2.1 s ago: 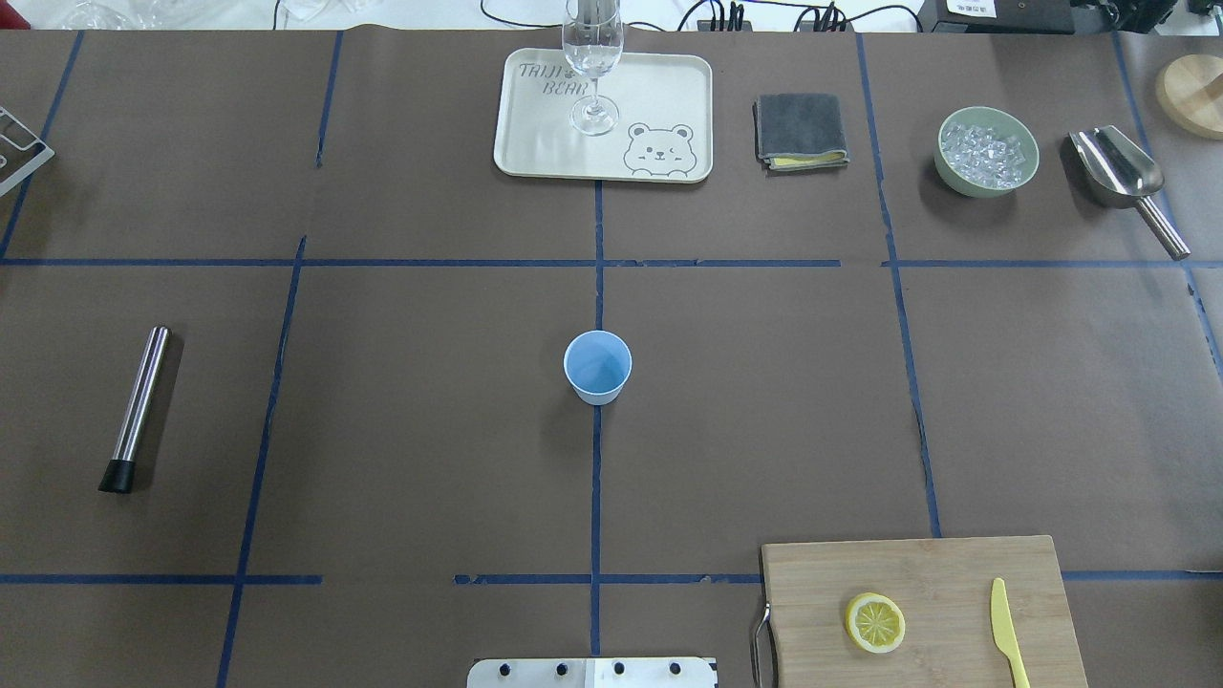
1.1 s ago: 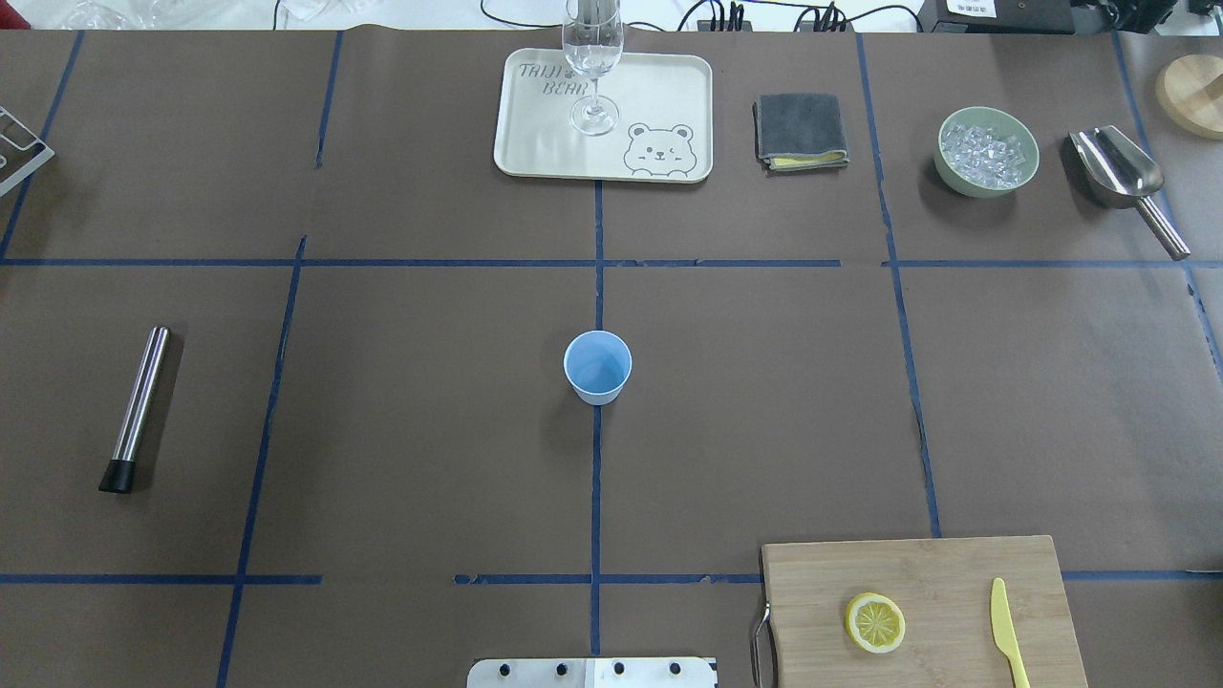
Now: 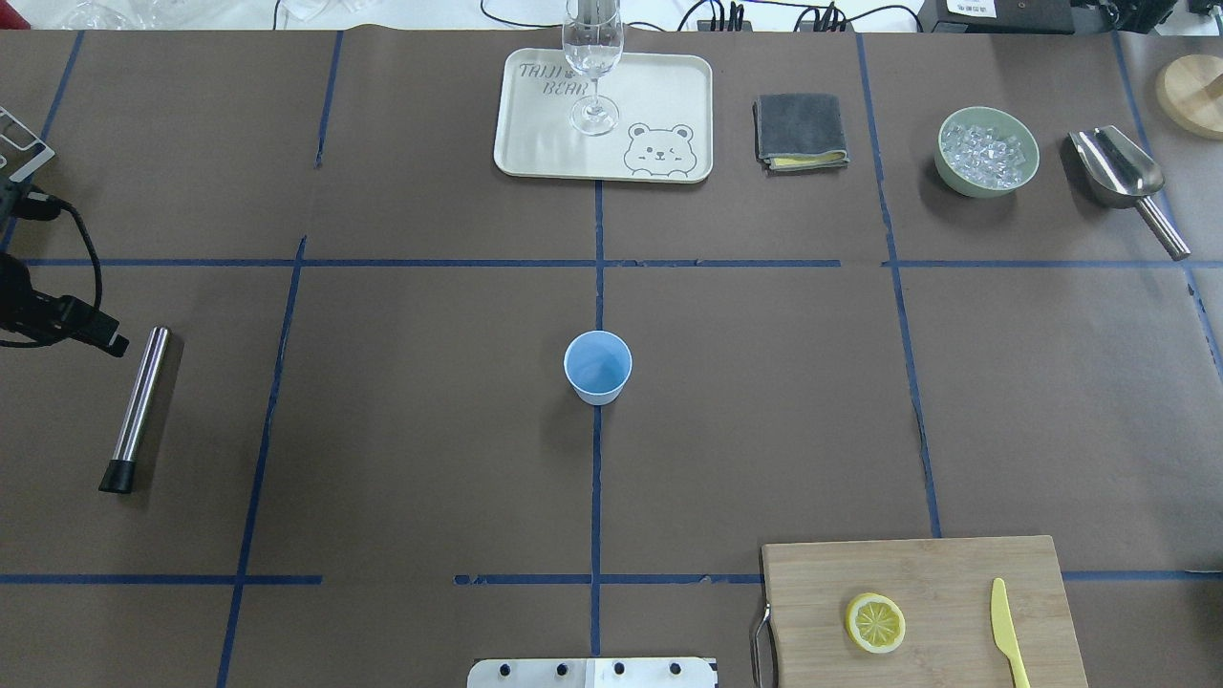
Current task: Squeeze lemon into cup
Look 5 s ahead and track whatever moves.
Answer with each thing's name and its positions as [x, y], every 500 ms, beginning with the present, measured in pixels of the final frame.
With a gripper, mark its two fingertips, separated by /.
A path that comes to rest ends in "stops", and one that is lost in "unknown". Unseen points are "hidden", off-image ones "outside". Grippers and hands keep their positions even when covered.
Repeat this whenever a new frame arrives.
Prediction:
robot's left gripper: [52, 335]/[117, 347] [83, 345]/[151, 356] [94, 336]/[160, 349] [107, 328]/[170, 343] stops
robot's right gripper: outside outside [1050, 439]/[1116, 446] [905, 550]/[976, 560] [864, 598]/[943, 608] [849, 624]/[927, 634] [842, 626]/[919, 636] [835, 615]/[909, 625] [840, 609]/[902, 617] stops

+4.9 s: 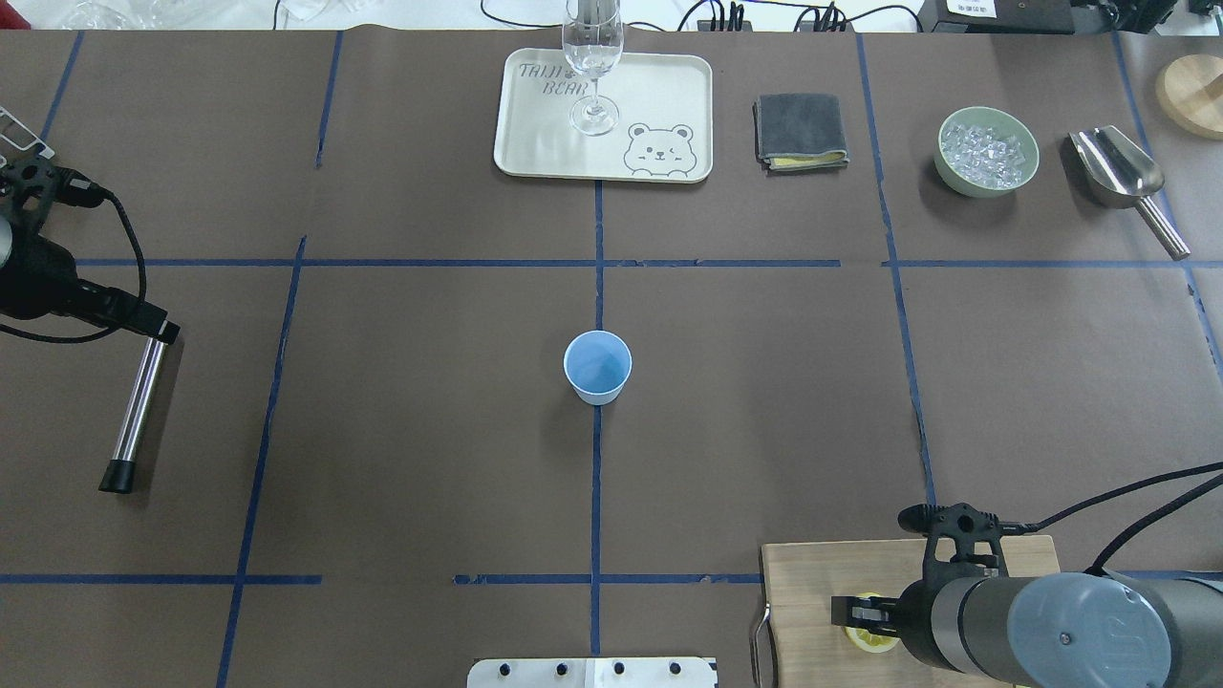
lemon slice: [877, 621] [874, 620] [870, 613] [872, 606] [762, 517] [677, 449] [611, 367] [600, 354] [598, 372] stops
robot's left gripper: [109, 319]/[173, 335] [109, 319]/[172, 335] [109, 317]/[173, 334] [109, 317]/[173, 334] [109, 317]/[173, 334] [109, 317]/[172, 334] [108, 317]/[172, 334] [108, 316]/[172, 333] [106, 318]/[169, 334] [89, 337]/[154, 351] [103, 339]/[166, 347]
robot's right gripper: [842, 611]/[901, 619] [844, 613]/[895, 620] [851, 600]/[886, 606] [846, 584]/[884, 590] [736, 497]/[774, 507] [622, 380]/[658, 394] [589, 337]/[627, 352] [585, 336]/[628, 354] [581, 336]/[634, 358] [592, 340]/[655, 367] [690, 343]/[756, 375]

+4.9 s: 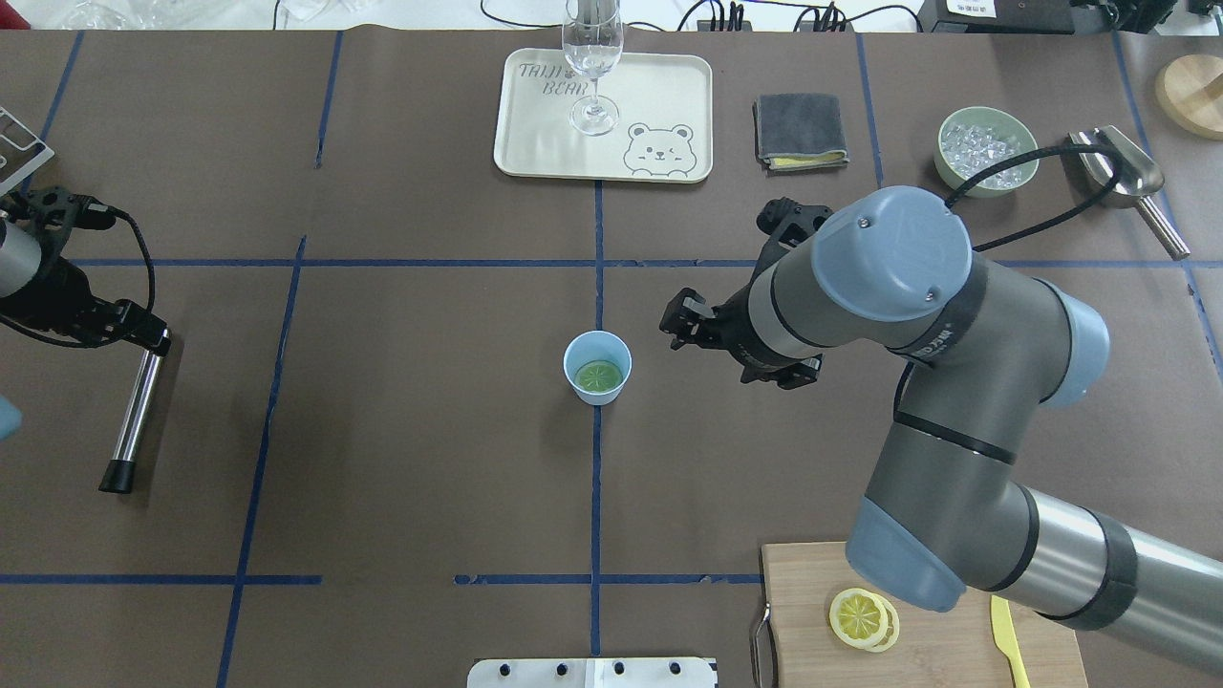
steel muddler with black tip: [136, 409] [136, 409] [136, 409] [136, 409] [149, 399] [229, 353] [356, 297] [468, 272] [580, 246] [592, 247] [592, 268]
robot's left gripper: [101, 340]/[164, 349] [108, 343]/[164, 349] [117, 347]/[175, 353] [129, 353]/[178, 356] [152, 350]/[173, 352] [225, 295]/[246, 299] [405, 202]/[427, 211] [517, 159]/[541, 171] [592, 171]/[618, 182] [582, 194]/[610, 202] [584, 213]/[611, 221]
robot's right gripper: [679, 343]/[744, 373] [700, 345]/[767, 377] [702, 344]/[769, 377] [703, 346]/[770, 378] [699, 346]/[767, 379] [702, 336]/[769, 370] [738, 326]/[805, 361] [801, 326]/[877, 365] [852, 328]/[930, 362] stops

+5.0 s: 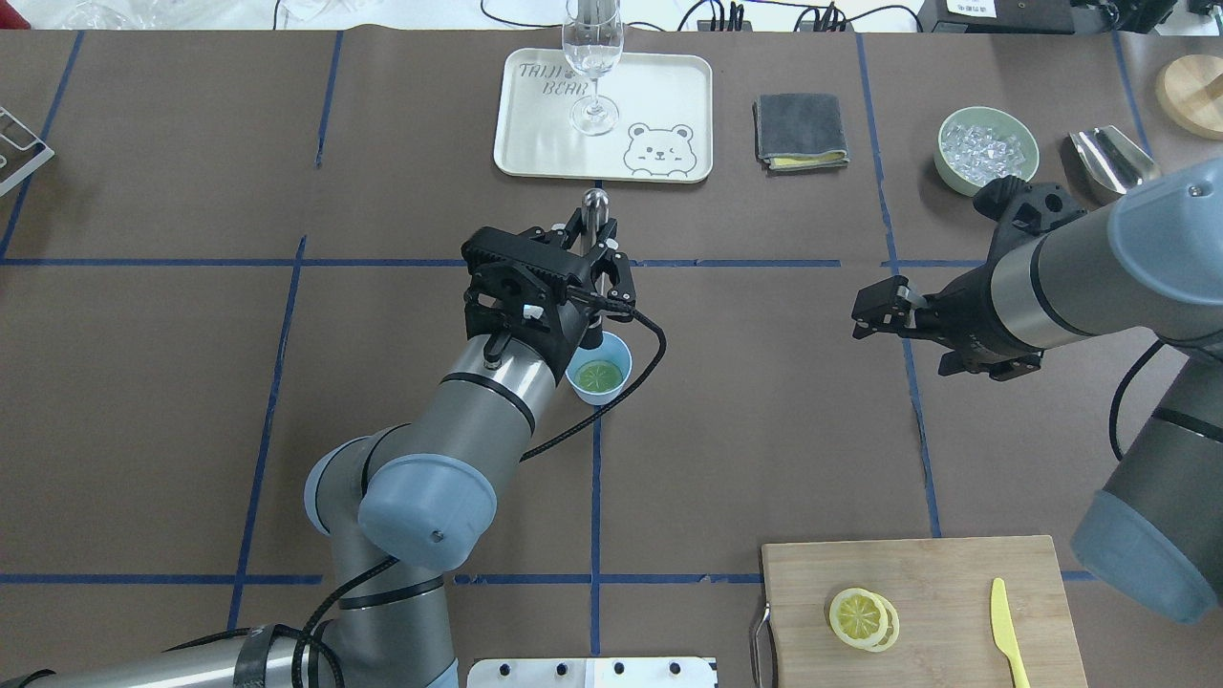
steel muddler with black tip: [592, 269] [597, 286] [602, 303] [604, 323] [605, 326] [624, 307] [649, 265] [549, 278] [424, 302] [287, 349] [185, 342]
robot's left gripper: [586, 216]/[612, 225] [602, 240]/[628, 249] [598, 255]/[623, 263] [594, 280]/[618, 288] [596, 285]/[621, 293] [631, 259]/[657, 270] [668, 206]/[696, 221] [589, 203]/[613, 218] [396, 233]/[420, 238] [286, 287]/[310, 289] [183, 281]/[206, 287]

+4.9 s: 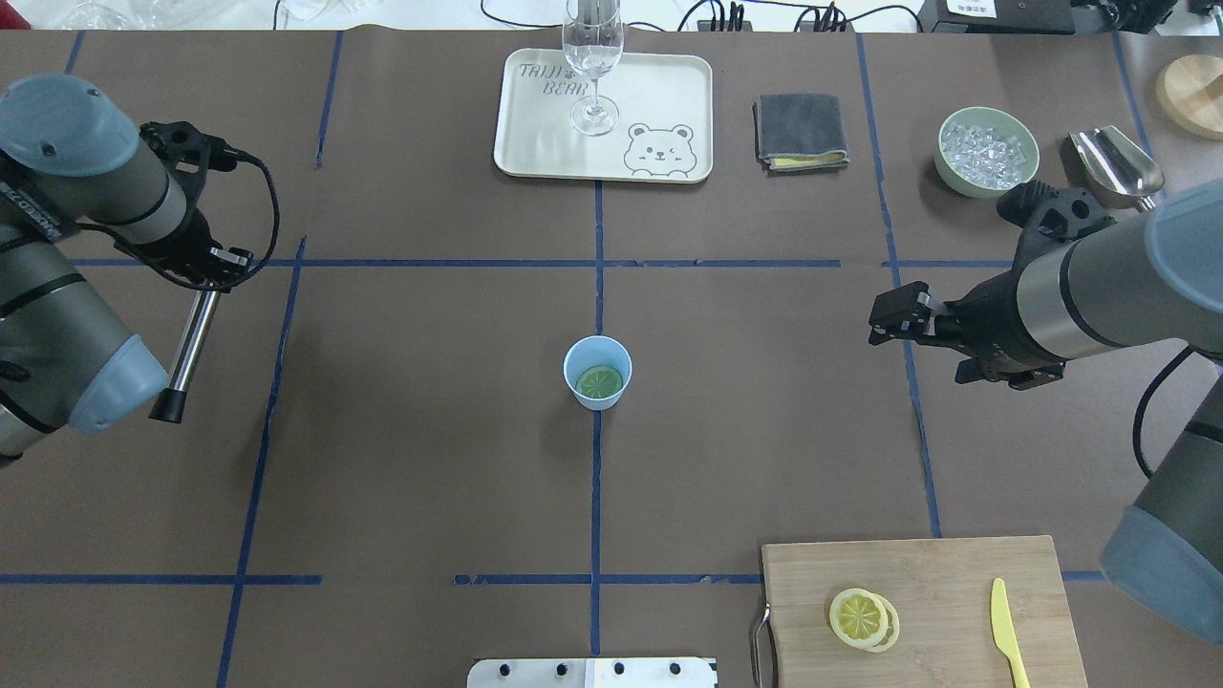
steel muddler with black tip: [193, 338] [150, 357] [144, 366] stops
robot's left gripper: [202, 281]/[225, 286] [153, 309]/[176, 313] [150, 314]/[173, 316] [148, 319]/[171, 322] [148, 321]/[171, 323] [135, 318]/[182, 323] [97, 267]/[172, 275] outside/[27, 184] outside outside outside
robot's right gripper: [875, 337]/[955, 372] [874, 337]/[953, 372] [873, 335]/[953, 371] [873, 335]/[952, 372] [873, 337]/[952, 373] [871, 337]/[951, 373] [882, 346]/[962, 381] [987, 324]/[1072, 345] [1182, 270]/outside outside outside

